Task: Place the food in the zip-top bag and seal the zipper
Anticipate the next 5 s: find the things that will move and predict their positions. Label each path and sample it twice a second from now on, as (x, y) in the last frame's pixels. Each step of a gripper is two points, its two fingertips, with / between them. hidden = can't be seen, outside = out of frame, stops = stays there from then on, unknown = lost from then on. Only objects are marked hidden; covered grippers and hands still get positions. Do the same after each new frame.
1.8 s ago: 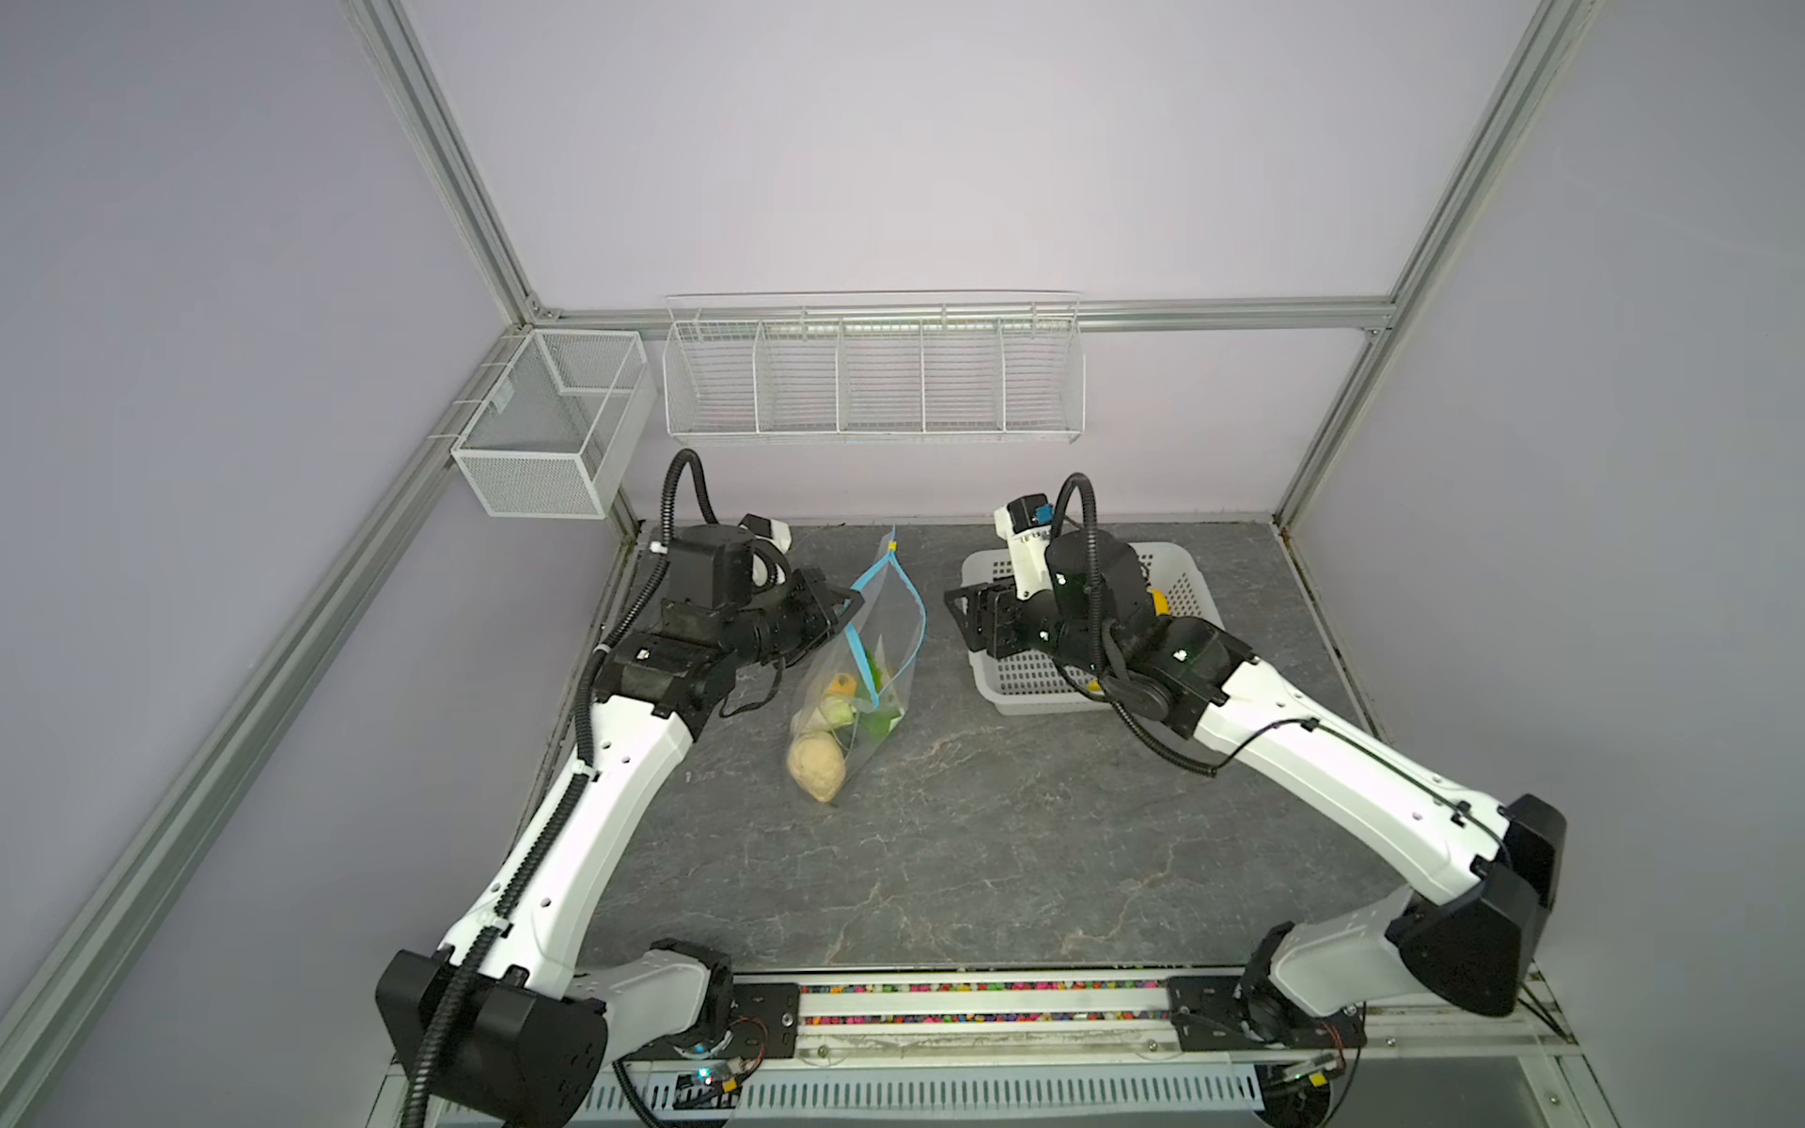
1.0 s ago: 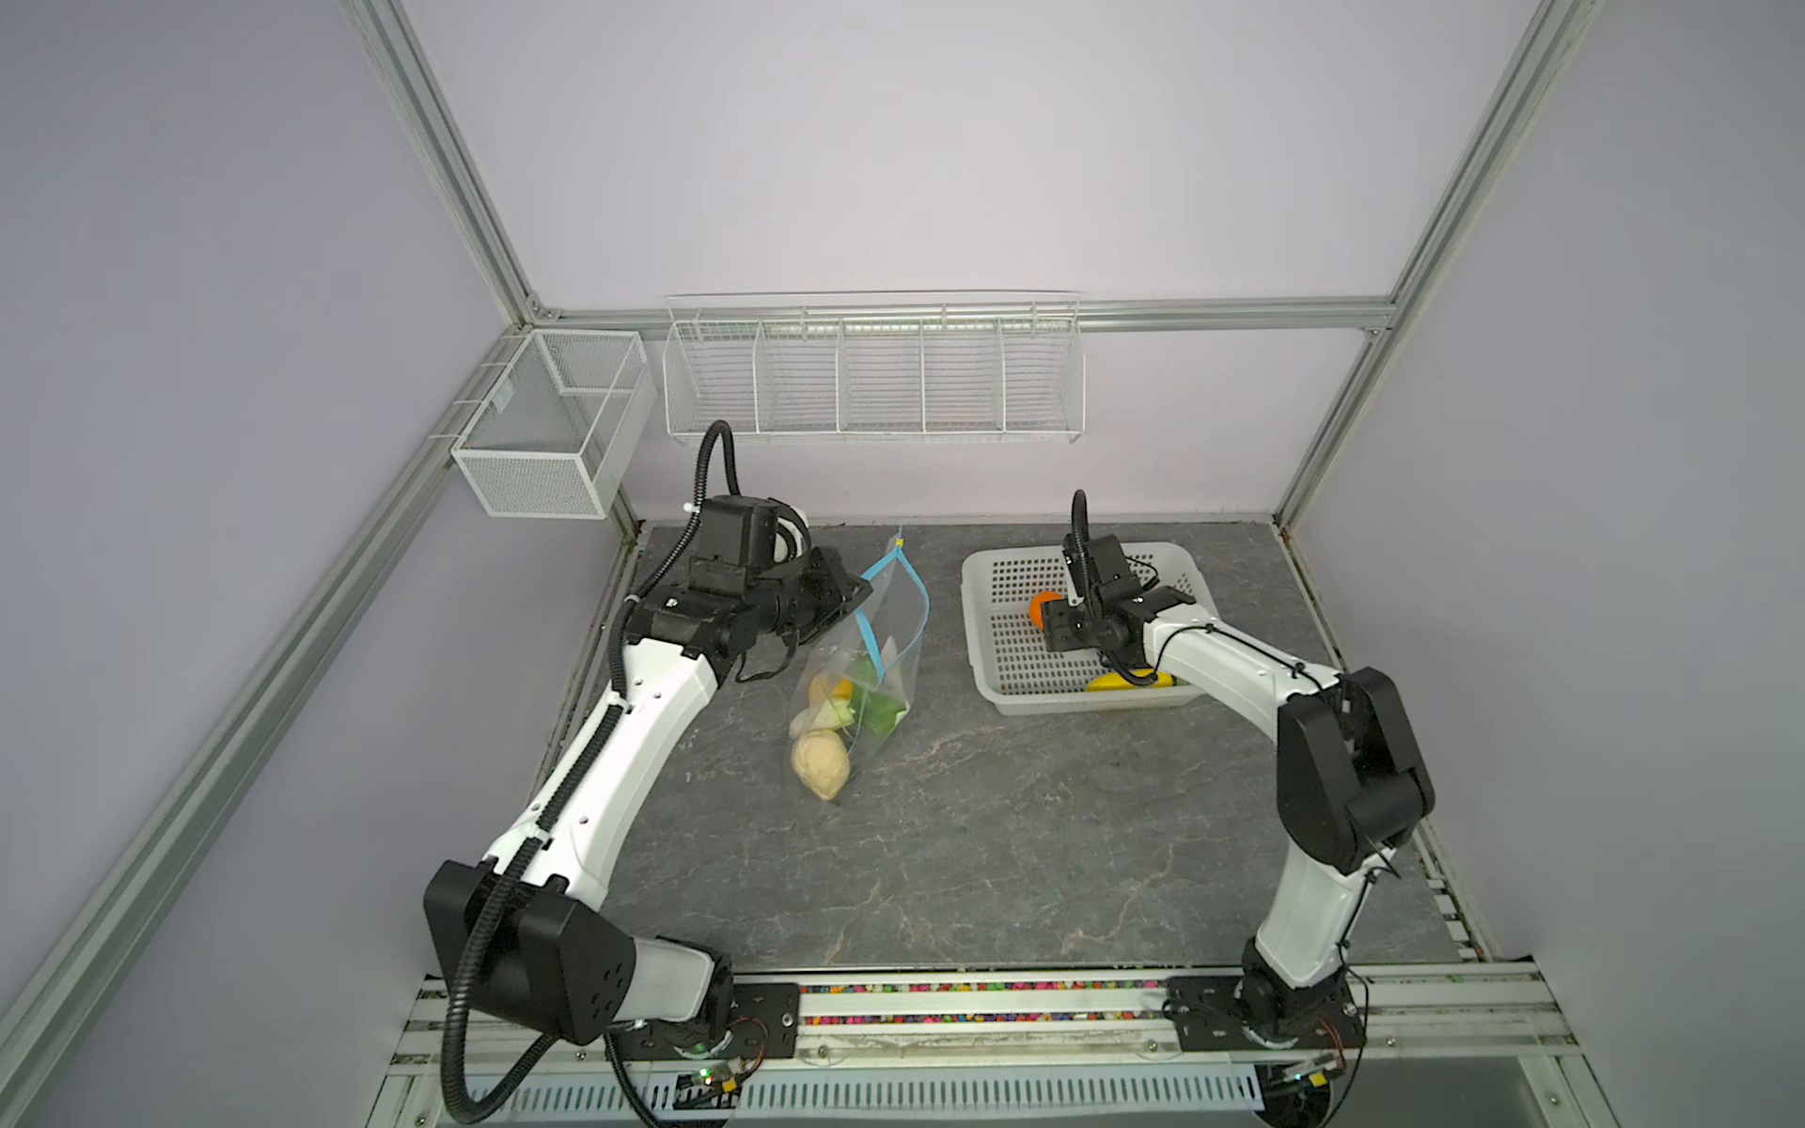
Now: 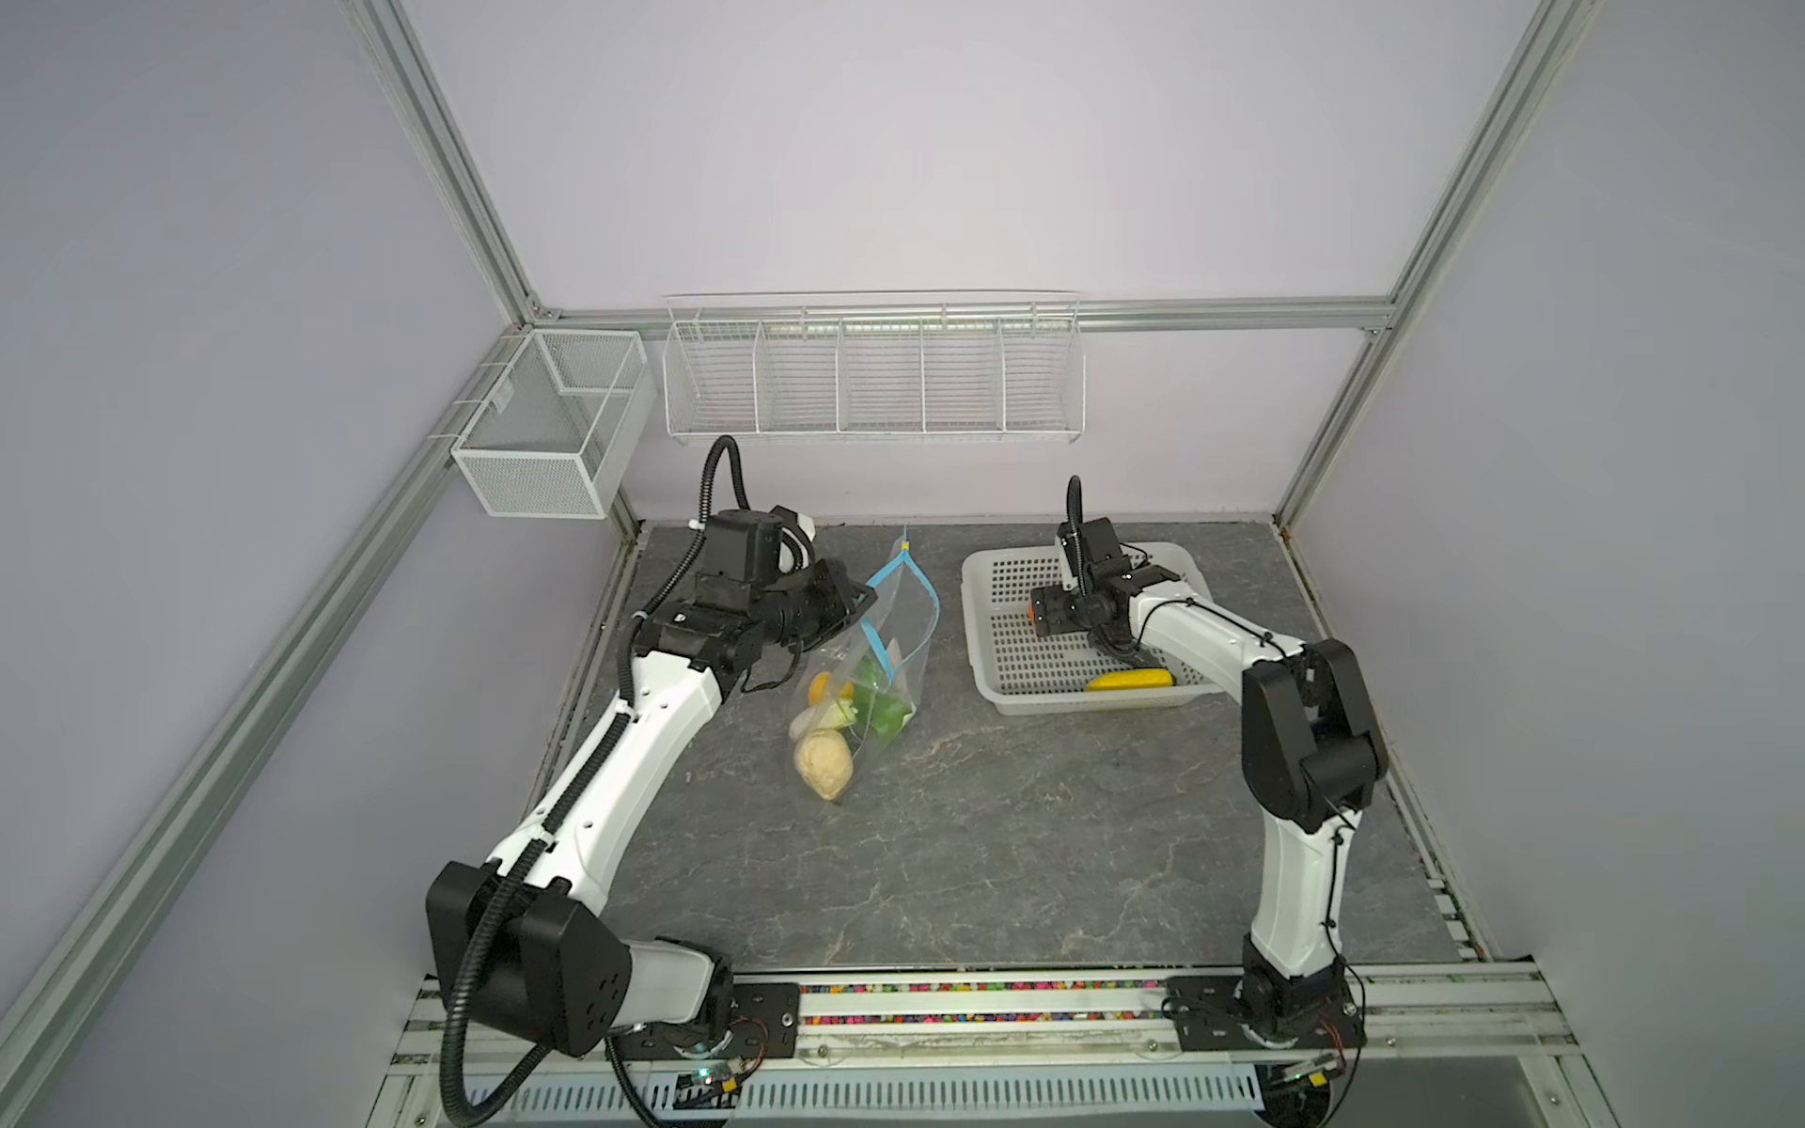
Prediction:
orange fruit: (1046, 609) (1049, 612) (1051, 612) (1057, 610) (1055, 601) (1052, 591) (1055, 594) (1058, 599) (1056, 599) (969, 572) (895, 584)
right gripper: (1032, 598)/(1038, 632) (1017, 587)/(1022, 623) (1027, 589)/(1029, 623) (1037, 585)/(1041, 619) (1034, 578)/(1039, 613) (1030, 571)/(1038, 607) (1031, 572)/(1039, 610) (1033, 575)/(1040, 614) (1032, 577)/(1039, 615) (947, 575)/(972, 603) (876, 590)/(898, 615)

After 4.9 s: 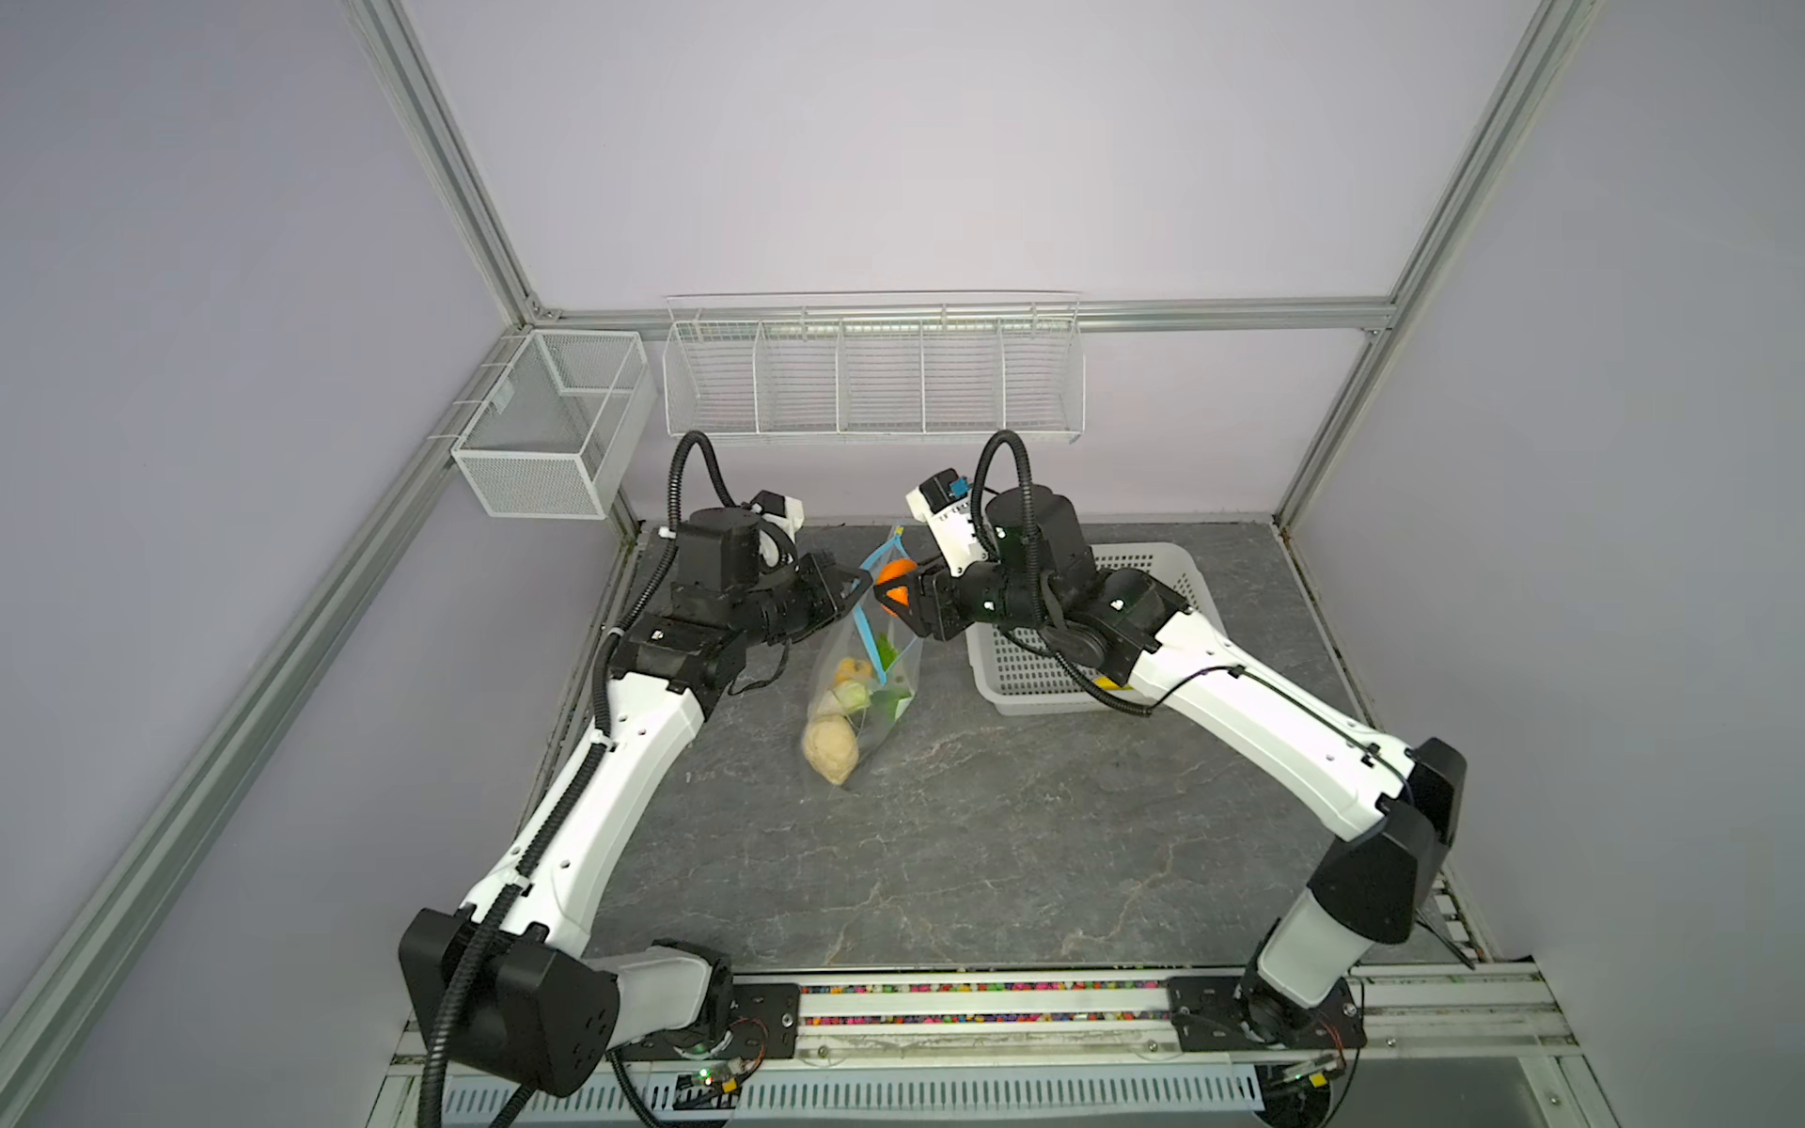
orange fruit: (897, 581) (889, 595) (880, 627) (873, 724) stops
right gripper: (877, 587)/(900, 612) (871, 602)/(893, 628) (865, 615)/(890, 644) (888, 614)/(922, 658) (1029, 596)/(1045, 647) (1104, 580)/(1110, 627) (1118, 568)/(1120, 608) (1109, 572)/(1112, 608) (1111, 578)/(1114, 609) (1117, 554)/(1119, 588) (1016, 577)/(1031, 604)

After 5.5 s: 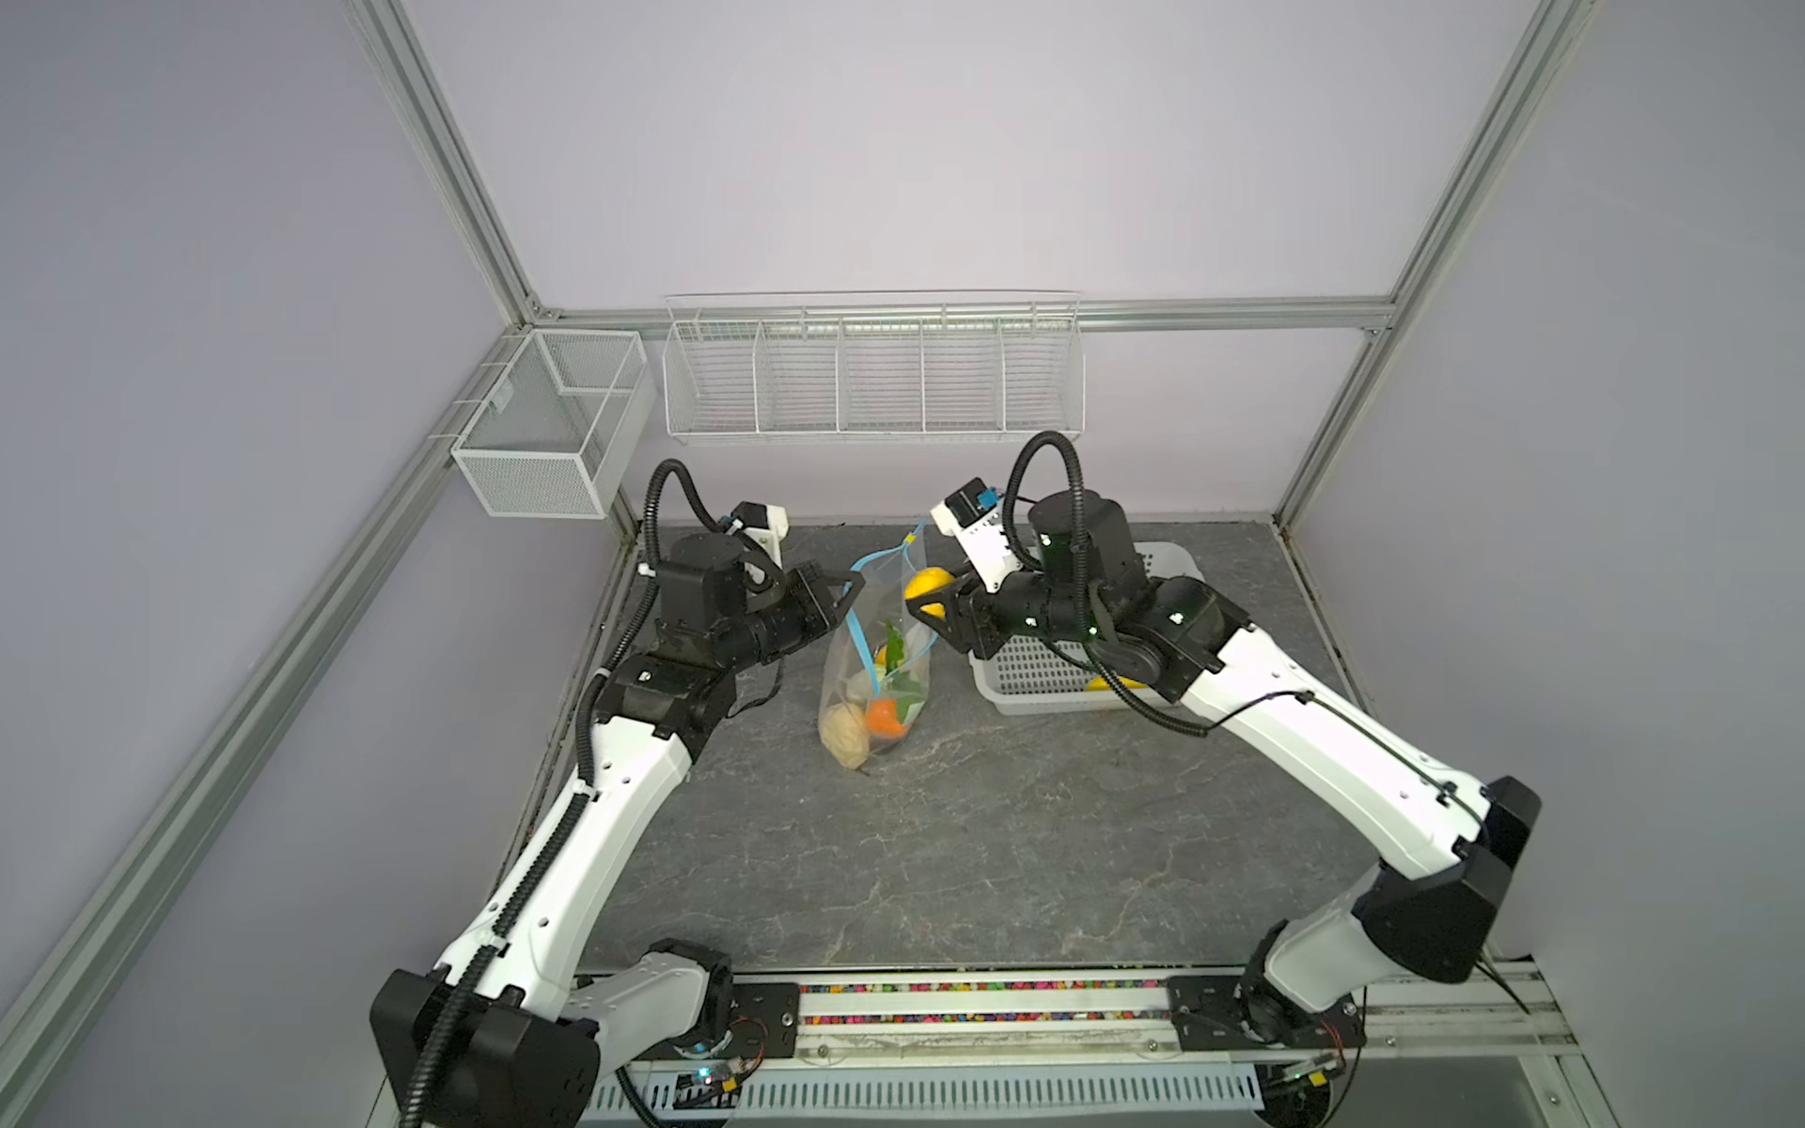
yellow lemon: (928, 592) (900, 633) (871, 675) (849, 707) (851, 705) (859, 692) stops
right gripper: (908, 603)/(936, 623) (928, 617)/(959, 644) (948, 630)/(981, 666) (984, 634)/(1013, 677) (1078, 601)/(1085, 651) (1097, 591)/(1102, 634) (1092, 601)/(1102, 638) (1085, 619)/(1100, 654) (1085, 616)/(1100, 648) (1088, 606)/(1102, 634) (1098, 602)/(1114, 625)

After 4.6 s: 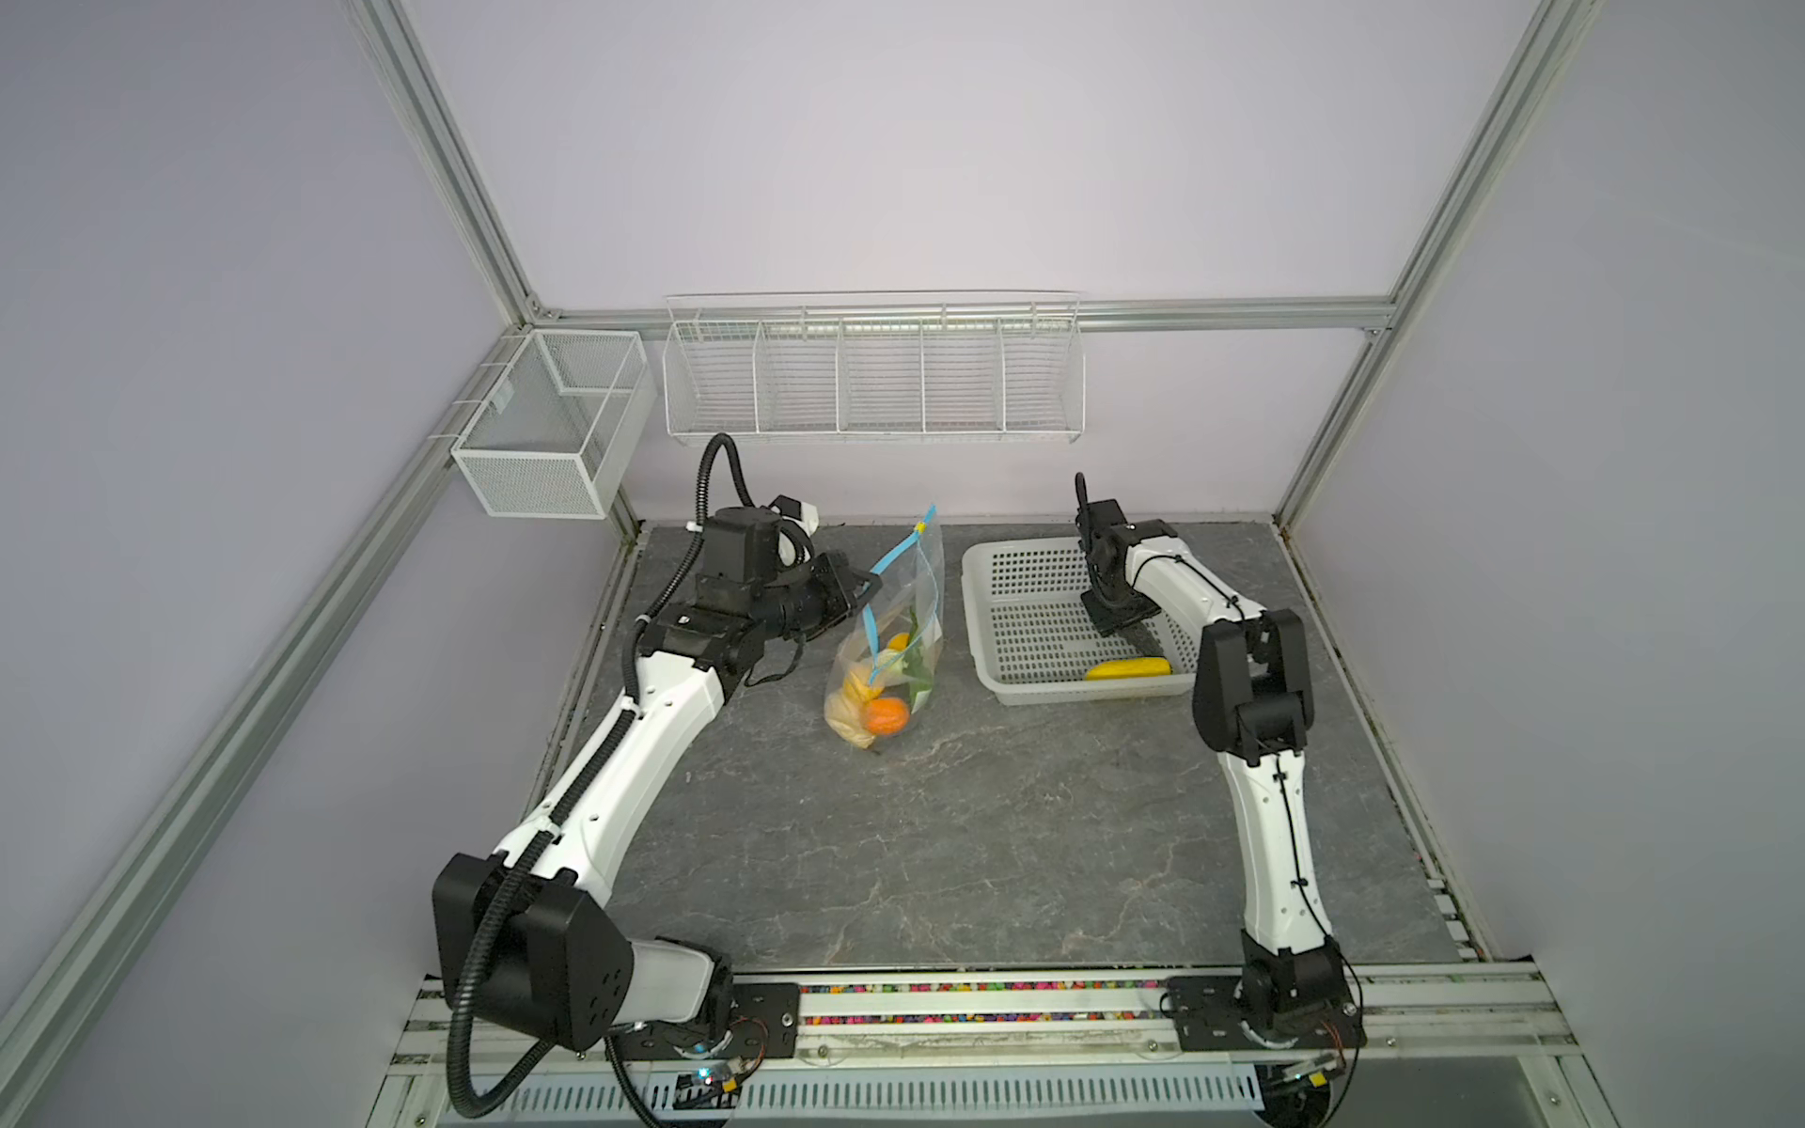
dark eggplant: (1134, 632) (1142, 630) (1148, 625) (1154, 618) (1136, 603) (1115, 589) (1084, 567) (1030, 545) (955, 521) (905, 545) (899, 584)
right gripper: (1089, 603)/(1103, 632) (1101, 601)/(1117, 624) (1112, 596)/(1132, 612) (1123, 589)/(1148, 598) (1113, 571)/(1133, 583) (1098, 556)/(1115, 570) (1073, 544)/(1090, 560) (1022, 523)/(1038, 543) (949, 499)/(966, 521) (897, 523)/(914, 545) (888, 557)/(905, 579)

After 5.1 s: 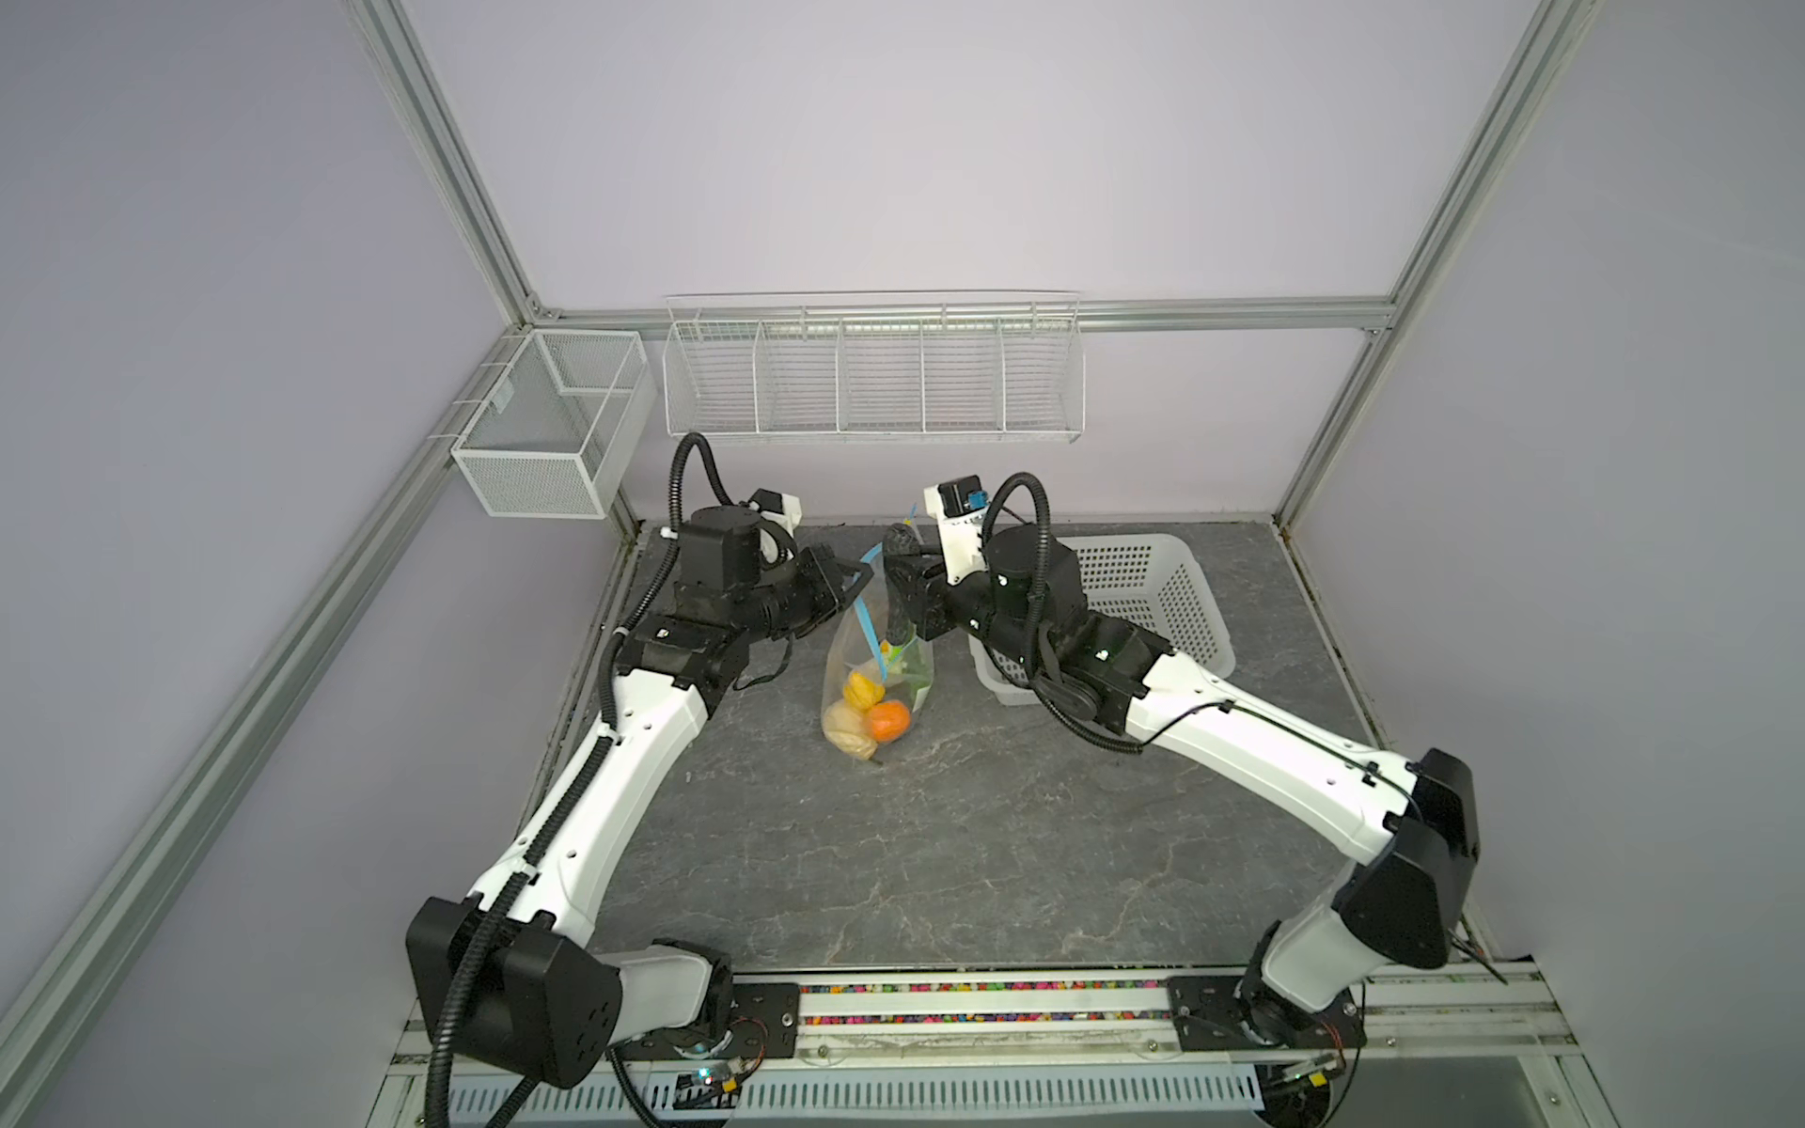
dark eggplant: (900, 589) (897, 671) (892, 676) stops
right gripper: (888, 561)/(905, 584) (883, 567)/(917, 620) (1039, 564)/(1059, 628) (1081, 593)/(1082, 645) (1078, 603)/(1133, 641) (1083, 643)/(1142, 674) (1080, 656)/(1140, 687) (1083, 662)/(1134, 691) (1079, 658)/(1128, 684) (1077, 653)/(1123, 676) (1070, 640)/(1116, 662)

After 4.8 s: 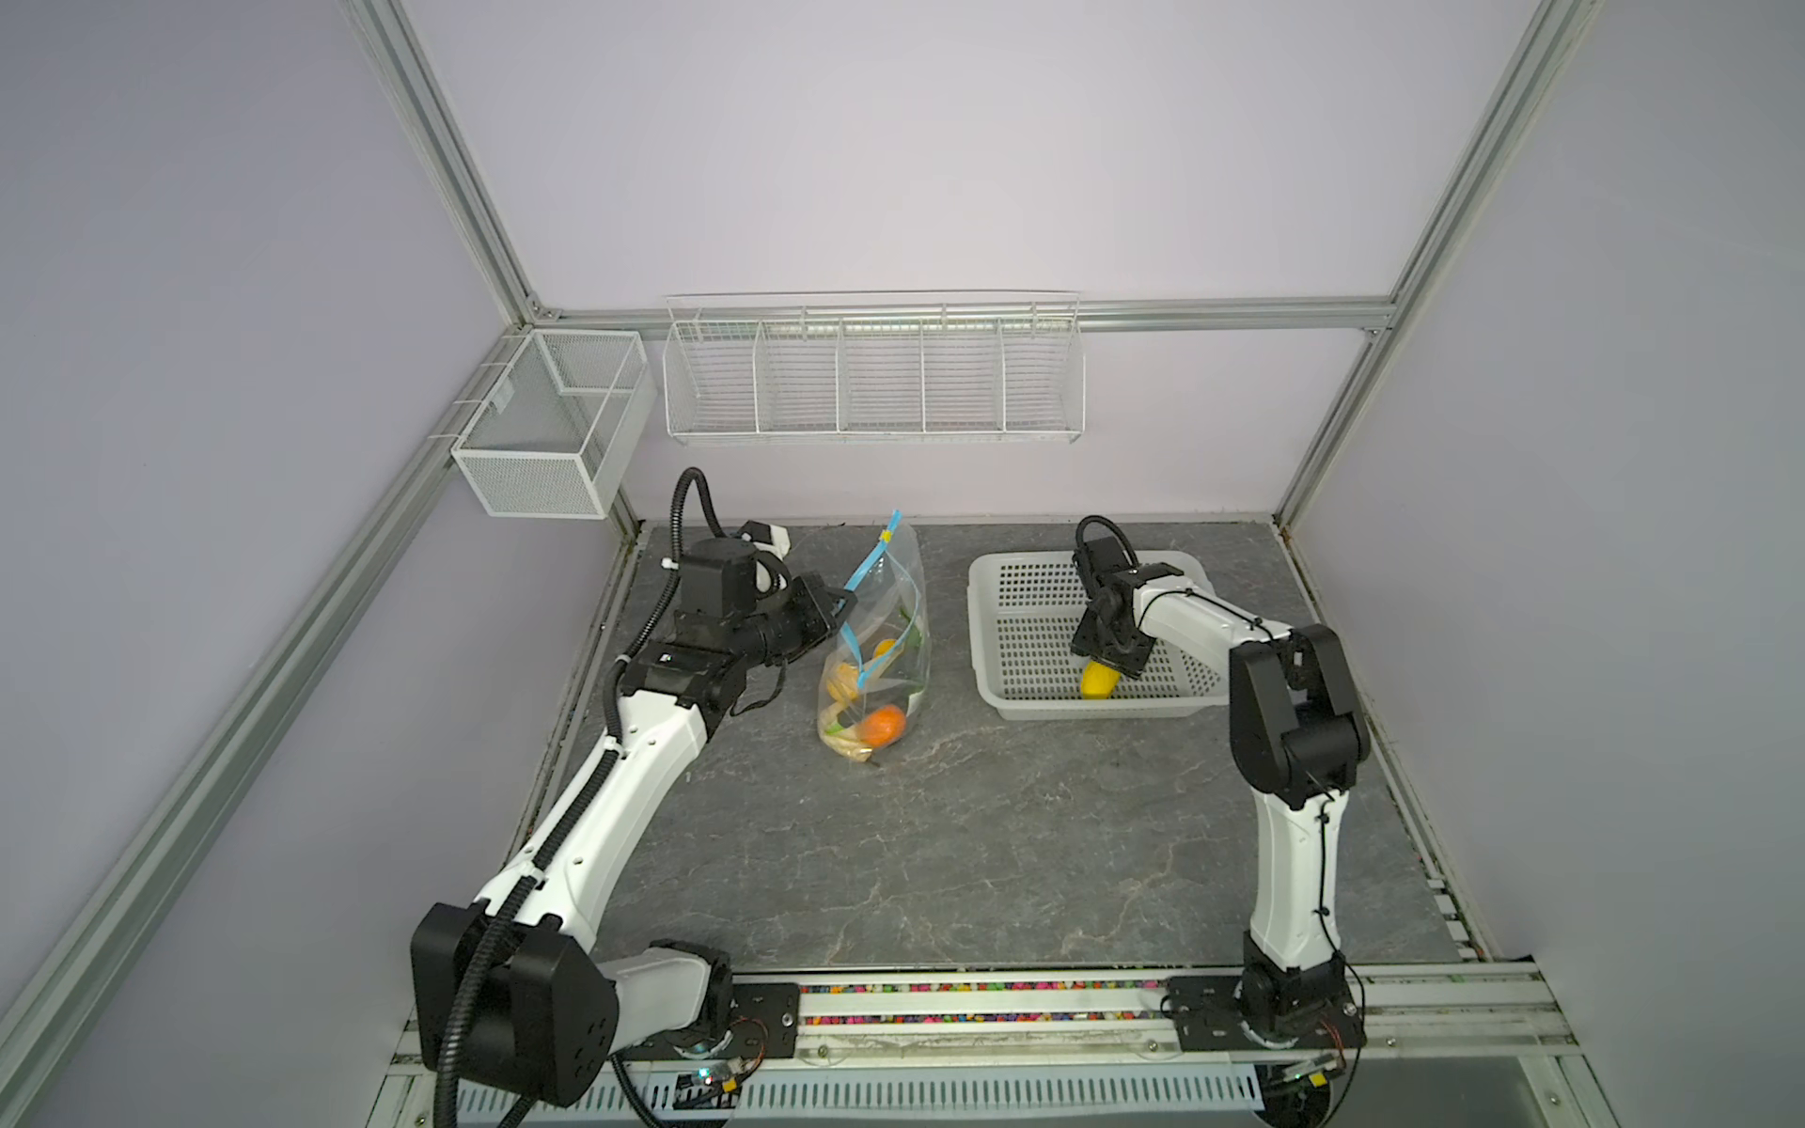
white perforated basket: (1100, 634) (1100, 634) (1100, 634) (1100, 634) (1100, 634) (1100, 634) (1100, 634) (1100, 634) (1100, 634) (1097, 612) (1086, 587)
yellow corn cob: (1106, 663) (1080, 632) (1053, 602) (994, 568) (911, 551) (881, 575) (870, 608) (860, 642) stops
right gripper: (1077, 651)/(1125, 674) (1056, 616)/(1097, 637) (1034, 580)/(1069, 600) (976, 545)/(1002, 570) (889, 532)/(909, 565) (885, 560)/(905, 594) (947, 600)/(968, 642) (1009, 641)/(1031, 690) (1052, 733)/(1066, 778) (1055, 699)/(1069, 742) (1046, 660)/(1060, 699)

